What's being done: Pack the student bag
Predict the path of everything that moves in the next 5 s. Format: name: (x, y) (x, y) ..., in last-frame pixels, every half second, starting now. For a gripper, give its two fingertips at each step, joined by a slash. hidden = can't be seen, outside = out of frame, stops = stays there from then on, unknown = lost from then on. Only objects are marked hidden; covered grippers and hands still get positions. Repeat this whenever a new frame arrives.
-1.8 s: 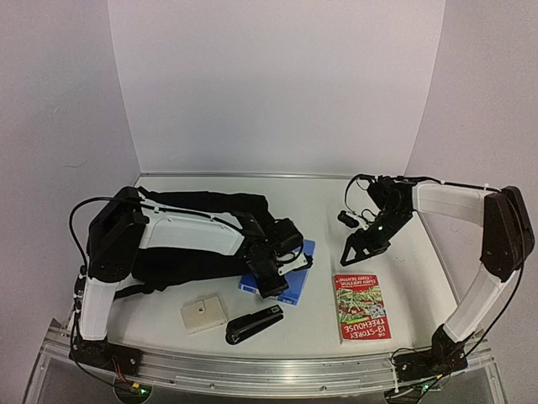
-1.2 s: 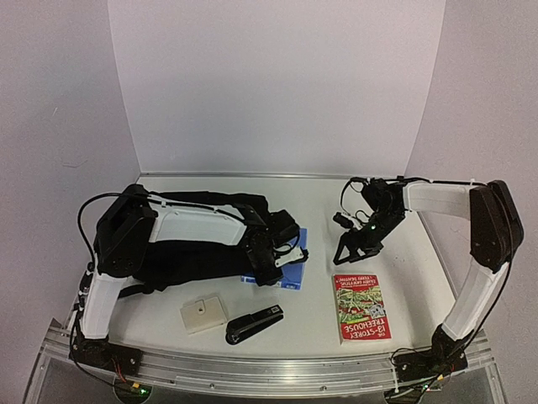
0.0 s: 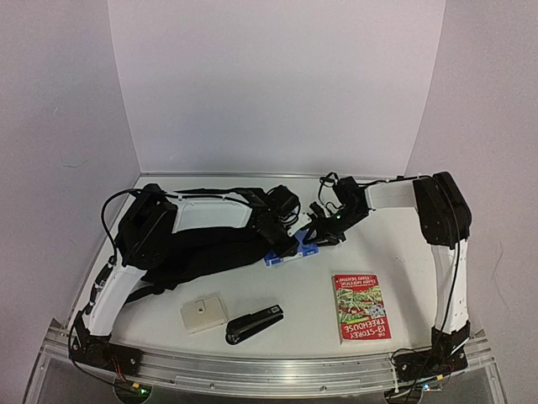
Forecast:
blue plastic folder: (282, 239) (283, 234) (314, 205) (312, 215) (313, 220) (316, 219) (317, 216) (305, 211) (276, 175) (276, 172) (276, 169)
left gripper: (283, 258)/(296, 251) (286, 260)/(297, 254) (298, 223)/(304, 217) (274, 229)/(281, 217) (266, 228)/(273, 214) (271, 220)/(277, 208) (278, 214)/(283, 204) (281, 209)/(284, 205) (255, 173)/(256, 170) (252, 169)/(254, 165) (249, 164)/(251, 161)
right gripper: (303, 242)/(316, 246) (308, 233)/(313, 236) (333, 209)/(335, 211) (337, 221)/(341, 223) (344, 226)/(347, 228) (352, 225)/(356, 227) (359, 223)/(362, 225) (358, 207)/(361, 211) (350, 167)/(353, 173) (336, 172)/(338, 178) (322, 177)/(324, 182)

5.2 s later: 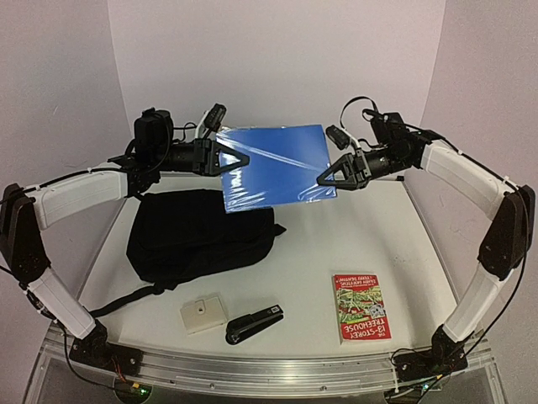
blue plastic folder: (277, 167) (288, 171) (317, 174) (333, 182) (331, 183) (316, 179) (283, 190) (266, 198) (263, 199) (275, 211) (268, 204)
left gripper: (248, 162)/(250, 159) (244, 175)/(248, 170) (248, 205)/(256, 198) (263, 231)/(272, 225) (263, 230)/(269, 226) (250, 209)/(254, 206) (237, 186)/(240, 184) (232, 180)/(235, 177) stops
right gripper: (317, 179)/(319, 184) (324, 182)/(325, 185) (343, 183)/(345, 187) (354, 189)/(356, 193) (353, 191)/(354, 195) (341, 188)/(343, 191) (308, 200)/(310, 203) (292, 210)/(293, 213) (289, 215)/(291, 218) (301, 221)/(303, 224) (294, 212)/(296, 215)

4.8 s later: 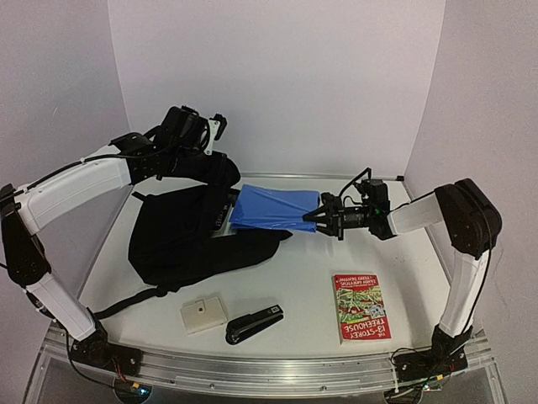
blue plastic folder: (275, 209) (260, 200) (251, 216) (242, 208) (230, 211) (220, 217) (219, 217) (213, 219) stops
left gripper: (230, 178)/(234, 174) (230, 178)/(234, 174) (231, 178)/(234, 174) (233, 179)/(236, 176) (237, 183)/(240, 179) (240, 186)/(244, 183) (240, 186)/(244, 183) (240, 186)/(243, 183) (203, 200)/(207, 197) (187, 211)/(193, 208) (209, 224)/(221, 216)
right gripper: (303, 216)/(304, 220) (284, 206)/(286, 210) (277, 223)/(278, 226) (266, 211)/(267, 214) (250, 210)/(252, 214) (240, 214)/(243, 218) (255, 216)/(260, 223) (240, 218)/(247, 225) (274, 205)/(284, 214) (317, 218)/(333, 226) (343, 239)/(362, 241)

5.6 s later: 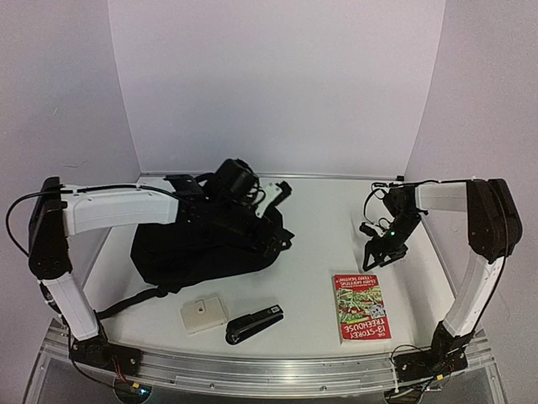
red paperback book: (361, 307) (361, 307) (361, 307) (355, 291) (341, 269) (335, 266) (330, 266) (326, 266) stops
left gripper: (278, 256)/(292, 245) (329, 324)/(349, 319) (340, 343)/(361, 338) (341, 328)/(359, 322) (335, 305)/(351, 297) (319, 268)/(330, 261) (310, 258)/(321, 251) (303, 258)/(314, 249) (298, 256)/(305, 250) (300, 246)/(308, 239) (293, 250)/(302, 245)
right gripper: (364, 269)/(380, 266) (365, 276)/(380, 274) (370, 278)/(383, 275) (370, 274)/(385, 272) (362, 267)/(378, 264) (349, 263)/(357, 263) (339, 261)/(343, 262) (335, 260)/(339, 262) stops

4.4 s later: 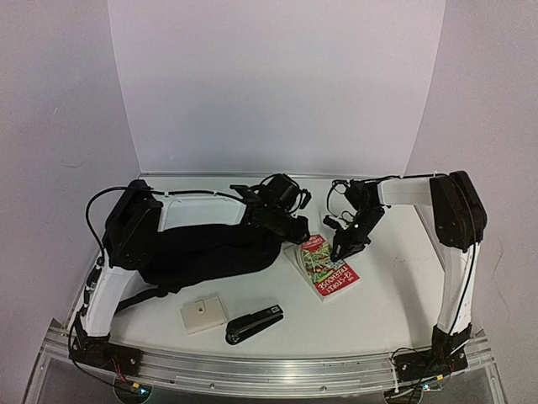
red paperback book: (324, 266) (323, 266) (323, 266) (318, 267) (311, 250) (307, 236) (305, 227) (301, 227) (295, 248) (289, 263) (290, 243)
left gripper: (301, 246)/(309, 238) (295, 249)/(303, 244) (298, 251)/(304, 245) (297, 250)/(300, 246) (299, 231)/(302, 227) (295, 217)/(298, 214) (289, 208)/(292, 205) (281, 208)/(284, 205) (270, 228)/(273, 224) (277, 246)/(279, 242) (275, 229)/(277, 225)
right gripper: (331, 260)/(335, 261) (331, 260)/(335, 261) (331, 260)/(335, 261) (326, 256)/(340, 255) (328, 249)/(338, 252) (326, 243)/(333, 247) (322, 237)/(328, 241) (318, 240)/(322, 243) (315, 259)/(318, 261) (313, 271)/(317, 273) (314, 231)/(321, 233)

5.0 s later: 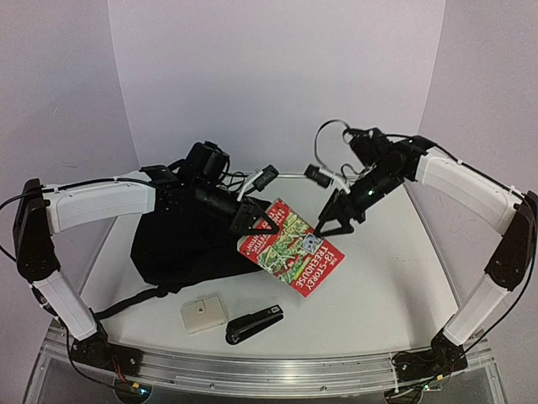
red paperback book: (291, 247) (272, 184) (267, 151) (271, 153) (303, 162) (337, 170) (350, 177) stops
left gripper: (277, 232)/(279, 229) (250, 175)/(252, 172) (239, 146)/(240, 142) (241, 150)/(242, 147) (243, 162)/(249, 157) (248, 177)/(259, 170) (280, 224)/(291, 215) (269, 231)/(280, 223) (269, 239)/(281, 229) (275, 246)/(289, 235) (266, 252)/(277, 244)
right gripper: (314, 234)/(321, 236) (318, 190)/(325, 198) (307, 167)/(316, 179) (297, 158)/(300, 162) (325, 165)/(328, 168) (355, 173)/(357, 176) (366, 180)/(369, 183) stops

